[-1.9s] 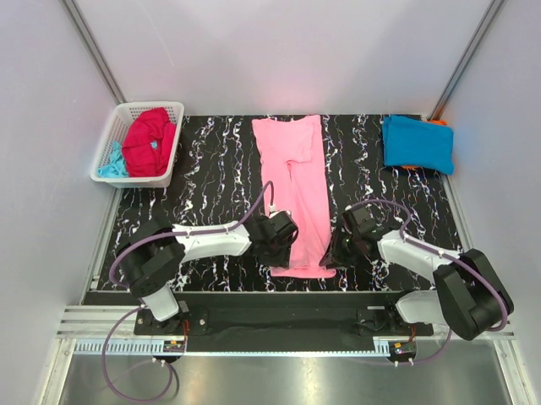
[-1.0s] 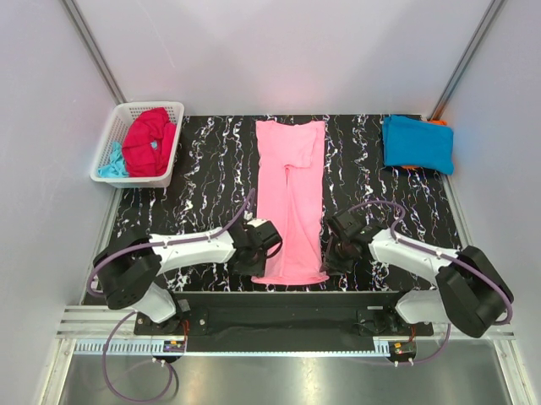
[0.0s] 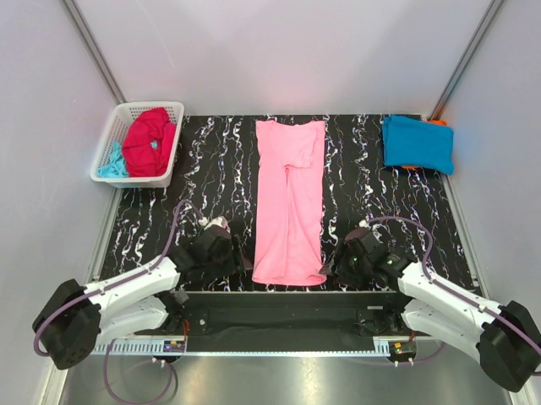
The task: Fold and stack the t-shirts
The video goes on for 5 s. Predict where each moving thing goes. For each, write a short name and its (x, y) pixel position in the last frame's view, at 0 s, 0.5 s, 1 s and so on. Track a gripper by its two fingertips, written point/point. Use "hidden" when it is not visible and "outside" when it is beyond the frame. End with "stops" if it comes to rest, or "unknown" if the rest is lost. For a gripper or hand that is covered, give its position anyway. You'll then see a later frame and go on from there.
pink t-shirt: (290, 202) (290, 202) (290, 202) (290, 203) (290, 205) (289, 208) (290, 202) (289, 192) (290, 179) (292, 169) (288, 165)
robot's left gripper: (234, 271)/(251, 267) (250, 273)/(263, 267) (253, 276)/(263, 271) (260, 276)/(262, 275) (259, 276)/(259, 276) (253, 283)/(253, 283) (252, 269)/(252, 269) (255, 247)/(255, 247) (261, 194)/(261, 194) (264, 168)/(265, 168) (251, 172)/(259, 170)
robot's right gripper: (321, 271)/(335, 280) (315, 272)/(325, 280) (314, 273)/(321, 279) (319, 279)/(319, 279) (321, 281)/(321, 281) (326, 282)/(326, 282) (329, 270)/(329, 270) (324, 245)/(324, 245) (321, 183)/(321, 183) (323, 169)/(324, 169) (314, 153)/(329, 157)

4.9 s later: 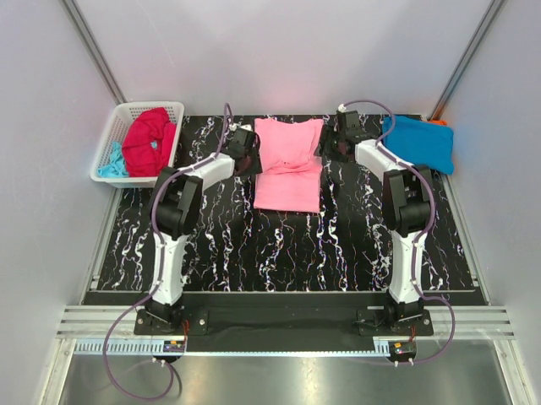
robot's left gripper: (251, 172)/(259, 170) (248, 155)/(256, 153) (266, 169)/(266, 169) (270, 171)/(270, 171) (270, 177)/(270, 177) (273, 174)/(273, 174) (268, 163)/(268, 163) (273, 150)/(273, 150) (247, 157)/(250, 156) (245, 186)/(250, 184) (253, 206)/(258, 203)
robot's right gripper: (315, 155)/(330, 158) (319, 160)/(320, 160) (314, 164)/(314, 164) (306, 165)/(306, 165) (302, 168)/(302, 168) (296, 180)/(296, 180) (300, 163)/(300, 163) (309, 158)/(309, 158) (311, 156)/(330, 161) (320, 182)/(339, 190) (316, 202)/(329, 209)

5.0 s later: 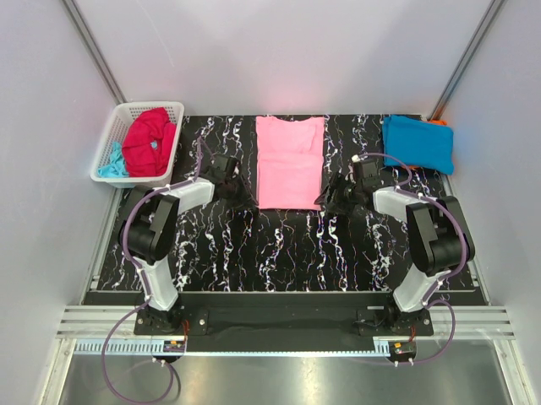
pink t-shirt: (289, 163) (289, 163) (289, 163) (290, 164) (290, 182) (285, 204) (285, 204) (286, 198) (287, 192) (285, 177) (285, 163)
robot's left gripper: (253, 206)/(258, 203) (252, 202)/(256, 199) (255, 204)/(259, 201) (257, 205)/(257, 205) (256, 223)/(256, 223) (249, 255)/(249, 255) (243, 250)/(243, 250) (242, 218)/(242, 218) (247, 175)/(247, 175) (246, 159)/(246, 159) (237, 148)/(244, 146)
robot's right gripper: (316, 202)/(329, 209) (314, 201)/(324, 207) (312, 202)/(322, 208) (316, 208)/(316, 208) (319, 225)/(319, 225) (319, 246)/(319, 246) (327, 249)/(327, 249) (327, 212)/(327, 212) (321, 173)/(321, 173) (310, 152)/(310, 152) (305, 138)/(309, 139)

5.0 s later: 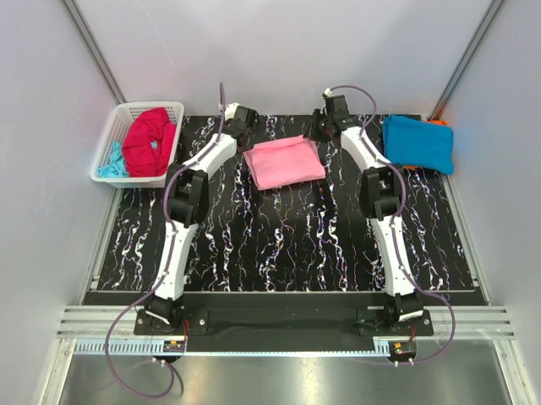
pink t-shirt: (285, 163) (285, 161) (285, 161) (285, 166) (286, 170) (286, 178) (270, 195) stops
robot's left gripper: (236, 149)/(243, 147) (229, 148)/(236, 145) (259, 151)/(265, 149) (275, 177)/(281, 175) (272, 193)/(278, 191) (263, 201)/(269, 200) (256, 224)/(261, 223) (248, 212)/(255, 211) (236, 213)/(242, 212) stops
robot's right gripper: (305, 137)/(310, 139) (308, 142)/(318, 144) (306, 140)/(315, 143) (297, 171)/(305, 173) (304, 185)/(311, 187) (311, 196)/(318, 198) (321, 200)/(327, 202) (292, 201)/(299, 202) (280, 208)/(286, 208) (288, 221)/(293, 221) (295, 223)/(299, 224)

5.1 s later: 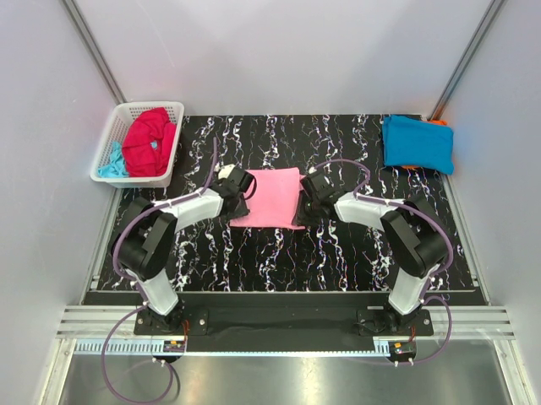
pink t-shirt: (268, 198) (270, 201) (272, 203) (272, 203) (272, 203) (272, 203) (258, 208) (265, 206) (288, 182) (322, 154) (378, 135)
robot's left gripper: (235, 215)/(240, 214) (227, 220)/(234, 218) (215, 200)/(225, 197) (215, 213)/(225, 209) (216, 213)/(225, 210) (216, 214)/(225, 210) (215, 214)/(225, 210) (214, 215)/(224, 211) (213, 215)/(223, 211) (214, 217)/(223, 213) (216, 219)/(226, 215)
robot's right gripper: (295, 223)/(299, 224) (305, 226)/(309, 227) (305, 205)/(323, 207) (313, 197)/(329, 204) (305, 190)/(314, 197) (294, 195)/(304, 200) (287, 207)/(289, 208) (296, 205)/(296, 205) (315, 174)/(315, 174) (345, 137)/(345, 137) (403, 121)/(403, 121)

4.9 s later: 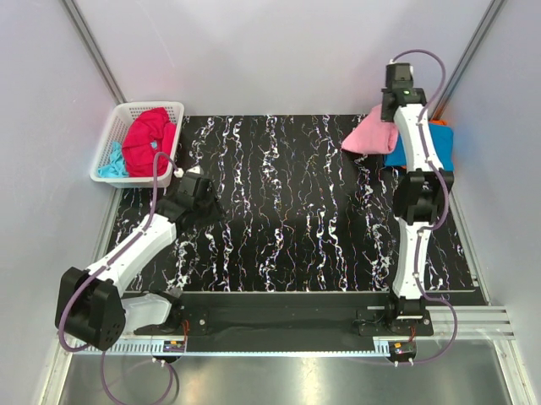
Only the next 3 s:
pink t-shirt: (374, 134) (411, 138) (412, 142) (424, 146) stops
robot's left gripper: (216, 219)/(225, 215) (218, 221)/(228, 218) (220, 224)/(229, 221) (224, 225)/(234, 222) (228, 223)/(240, 219) (223, 221)/(249, 215) (221, 220)/(248, 214)
robot's right gripper: (394, 120)/(394, 120) (439, 130)/(439, 130) (445, 144)/(445, 144) (460, 146)/(461, 146) (447, 138)/(466, 147) (378, 129)/(405, 135) (342, 182)/(370, 186)

